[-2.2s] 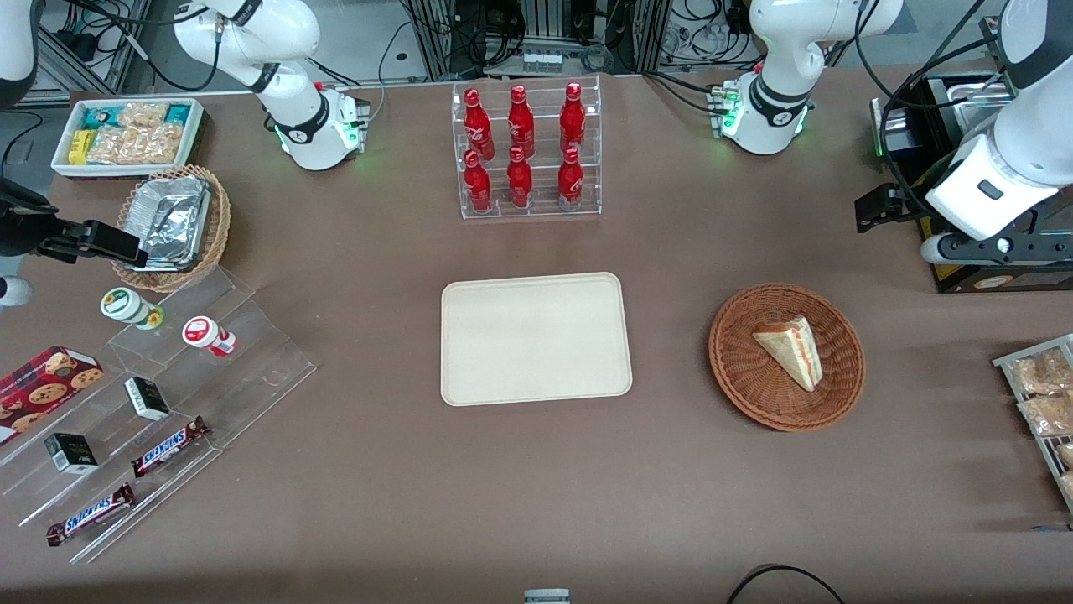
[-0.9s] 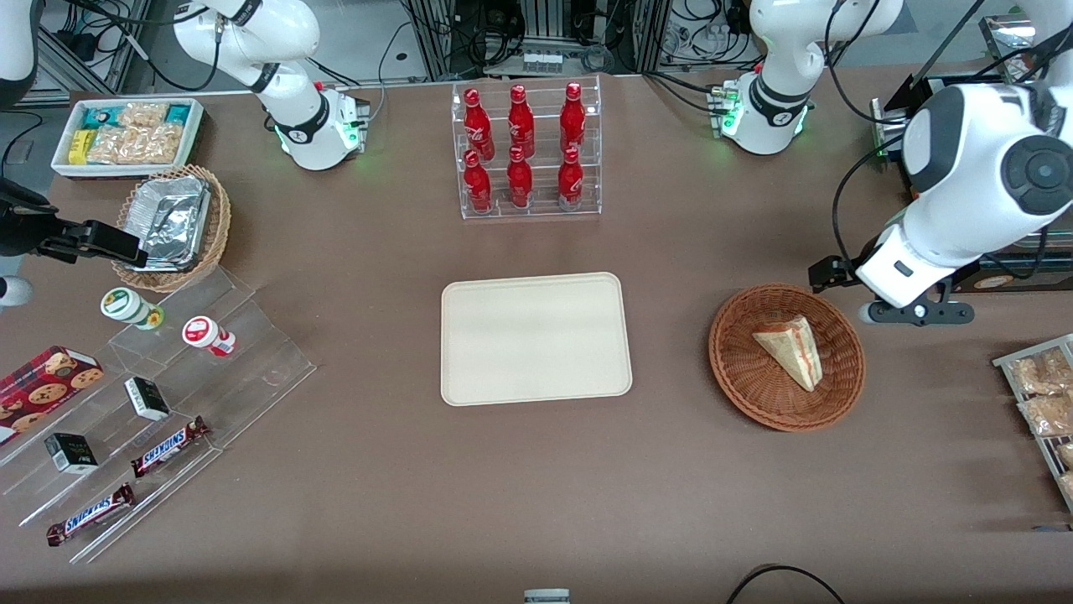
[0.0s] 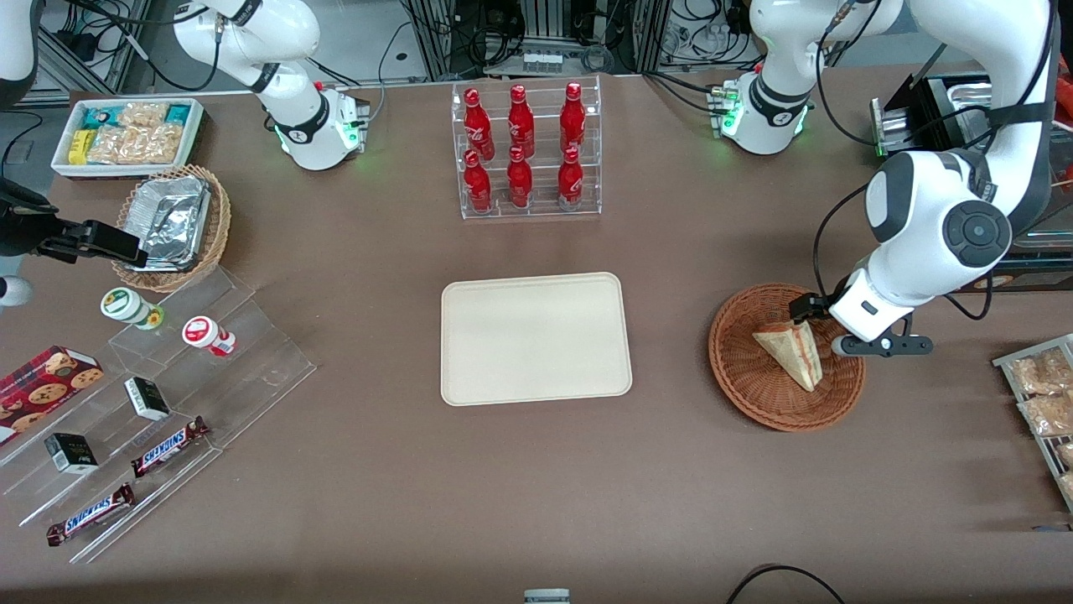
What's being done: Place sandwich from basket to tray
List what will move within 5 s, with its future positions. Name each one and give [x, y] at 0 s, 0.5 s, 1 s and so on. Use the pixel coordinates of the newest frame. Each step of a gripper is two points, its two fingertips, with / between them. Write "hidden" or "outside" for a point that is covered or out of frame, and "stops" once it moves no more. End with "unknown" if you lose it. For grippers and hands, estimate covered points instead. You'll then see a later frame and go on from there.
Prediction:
triangular sandwich: [793, 351] [793, 351] [793, 351] [793, 351] [793, 351] [793, 351] [792, 350] [790, 345] [752, 342] [684, 343] [609, 343]
gripper: [798, 320]/[849, 320] [803, 328]/[851, 318] [801, 334]/[839, 310] [790, 338]/[827, 312] [786, 344]/[820, 319] [781, 349]/[814, 325] [778, 350]/[803, 329] [784, 331]/[796, 324] [760, 319]/[768, 317] [680, 313]/[689, 312] [606, 316]/[614, 316]

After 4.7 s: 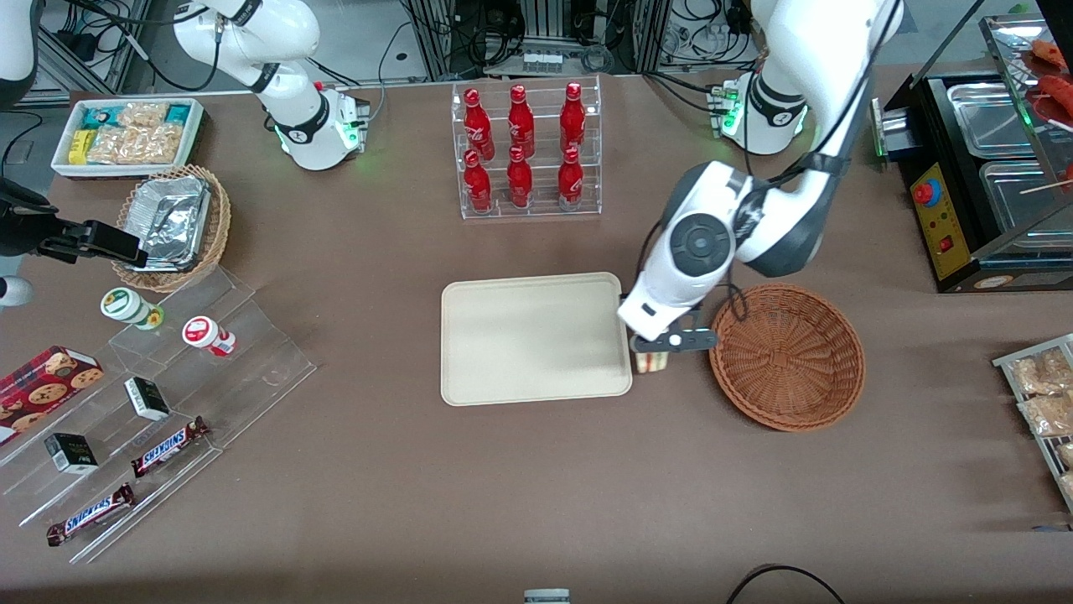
triangular sandwich: [649, 344] [578, 342] [544, 339] stops
gripper: [650, 313]/[658, 312] [573, 314]/[581, 313] [538, 314]/[545, 313] [535, 317]/[543, 315] [528, 320]/[546, 315] [513, 321]/[556, 311] [517, 306]/[564, 295] [576, 310]/[629, 305] [670, 324]/[727, 325] [776, 308]/[836, 311] [833, 269]/[897, 271]

